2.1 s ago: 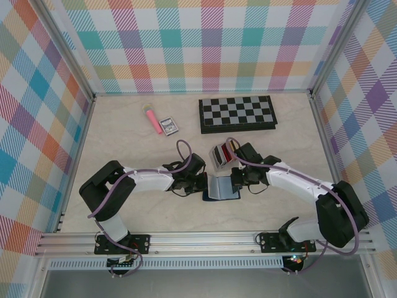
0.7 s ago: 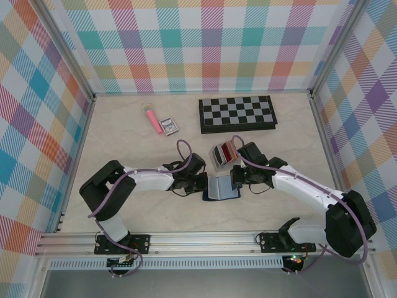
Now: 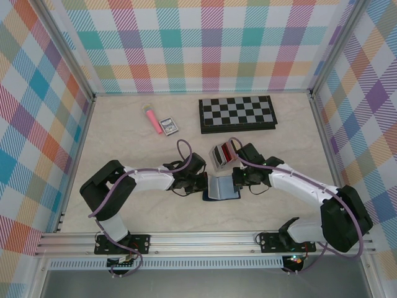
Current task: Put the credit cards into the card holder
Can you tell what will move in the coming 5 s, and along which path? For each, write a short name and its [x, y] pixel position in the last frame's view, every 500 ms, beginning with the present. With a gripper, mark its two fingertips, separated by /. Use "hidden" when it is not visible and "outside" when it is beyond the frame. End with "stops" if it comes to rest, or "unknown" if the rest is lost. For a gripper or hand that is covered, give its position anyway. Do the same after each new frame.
black credit card: [234, 183] [230, 183] [225, 182] [226, 181] [234, 182] [233, 181] [225, 179] [220, 180] [220, 182] [219, 184] [220, 180]
robot's left gripper: [206, 187]/[206, 187] [206, 187]/[206, 187] [206, 187]/[206, 187] [206, 188]/[206, 188] [206, 188]/[206, 188] [206, 188]/[206, 188] [206, 188]/[206, 188] [205, 188]/[208, 187] [188, 188]/[202, 185] [186, 187]/[202, 183] [196, 186]/[205, 183]
robot's right gripper: [236, 179]/[237, 179] [231, 180]/[232, 180] [223, 178]/[224, 178] [231, 175]/[232, 175] [236, 178]/[237, 178] [234, 180]/[235, 180] [226, 178]/[227, 178] [221, 183]/[222, 183] stops

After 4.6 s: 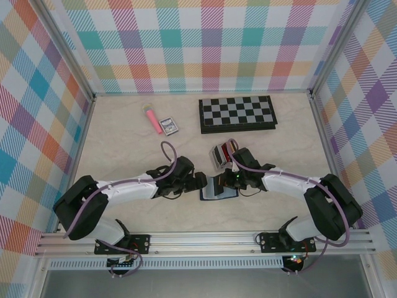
black credit card: [219, 184] [220, 179] [220, 184] [218, 186] [215, 186] [213, 188] stops
robot's left gripper: [186, 186]/[203, 181] [197, 186]/[204, 184] [199, 186]/[203, 185] [199, 186]/[203, 185] [199, 186]/[204, 184] [199, 185]/[204, 184] [199, 185]/[204, 184] [199, 185]/[206, 184] [199, 185]/[204, 184] [198, 185]/[205, 184] [188, 174]/[199, 170]
robot's right gripper: [220, 183]/[222, 183] [222, 177]/[223, 177] [221, 182]/[222, 182] [219, 184]/[220, 185] [216, 186]/[217, 186] [217, 186]/[221, 187] [217, 188]/[218, 188] [211, 188]/[213, 188] [222, 187]/[224, 188] [229, 184]/[235, 185] [226, 153]/[234, 153]

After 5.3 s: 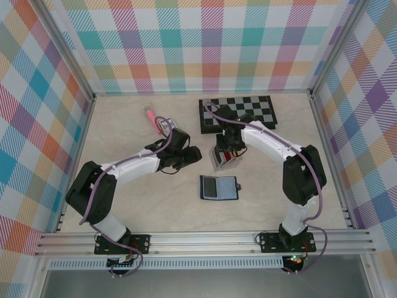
robot's left gripper: [187, 162]/[198, 157] [201, 156]/[212, 151] [209, 155]/[215, 152] stops
robot's right gripper: [222, 148]/[231, 147] [225, 148]/[231, 148] [224, 149]/[230, 148] [225, 151]/[231, 150] [228, 151]/[234, 149] [229, 150]/[233, 149] [230, 150]/[234, 148] stops

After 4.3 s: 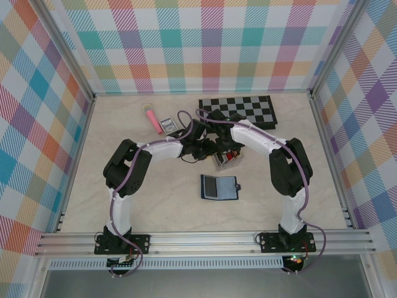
red credit card: [227, 153] [227, 152] [228, 152] [228, 149] [227, 142] [226, 134] [225, 142] [221, 166] [214, 186] [215, 186] [220, 185]
robot's left gripper: [212, 154]/[216, 151] [212, 154]/[216, 151] [211, 154]/[216, 151] [207, 155]/[218, 150] [215, 138]/[221, 128] [223, 131]/[225, 126] [223, 130]/[223, 130] [220, 166]/[220, 166] [214, 183]/[214, 183] [214, 183]/[214, 183] [218, 183]/[218, 183]
robot's right gripper: [231, 148]/[233, 148] [232, 147]/[233, 147] [229, 145]/[229, 145] [231, 144]/[231, 144] [234, 133]/[234, 133] [232, 131]/[232, 131] [234, 133]/[234, 133] [232, 169]/[243, 172] [230, 179]/[243, 181] [233, 186]/[242, 187] [236, 186]/[240, 186]

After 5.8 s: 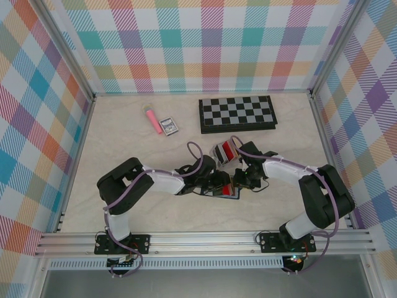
robot's left gripper: [225, 184]/[230, 182] [217, 184]/[224, 183] [214, 184]/[218, 184] [218, 185]/[221, 185] [221, 186]/[223, 186] [224, 185]/[225, 185] [225, 183]/[228, 183] [219, 172]/[226, 171] [206, 153]/[215, 149] [209, 156]/[215, 153] [211, 157]/[219, 152]
robot's right gripper: [236, 186]/[240, 186] [236, 185]/[240, 186] [235, 185]/[240, 186] [235, 185]/[240, 186] [236, 185]/[240, 185] [237, 184]/[242, 185] [239, 183]/[245, 184] [241, 167]/[251, 168] [236, 143]/[246, 143] stops

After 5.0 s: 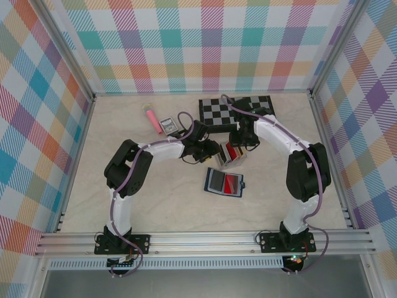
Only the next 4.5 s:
gold credit card: [238, 148] [238, 148] [238, 148] [238, 148] [238, 148] [238, 148] [238, 148] [237, 148] [235, 170] [236, 182]
robot's left gripper: [211, 157]/[219, 152] [212, 156]/[220, 152] [214, 156]/[220, 153] [213, 156]/[218, 153] [213, 156]/[218, 153] [213, 156]/[218, 153] [213, 156]/[218, 153] [213, 156]/[218, 154] [201, 163]/[212, 158] [204, 180]/[212, 177]
robot's right gripper: [234, 145]/[244, 144] [235, 144]/[245, 144] [236, 145]/[247, 144] [238, 146]/[248, 144] [239, 145]/[245, 144] [240, 145]/[243, 144] [241, 143]/[243, 142] [238, 141]/[239, 141] [240, 164]/[240, 164] [239, 180]/[239, 180]

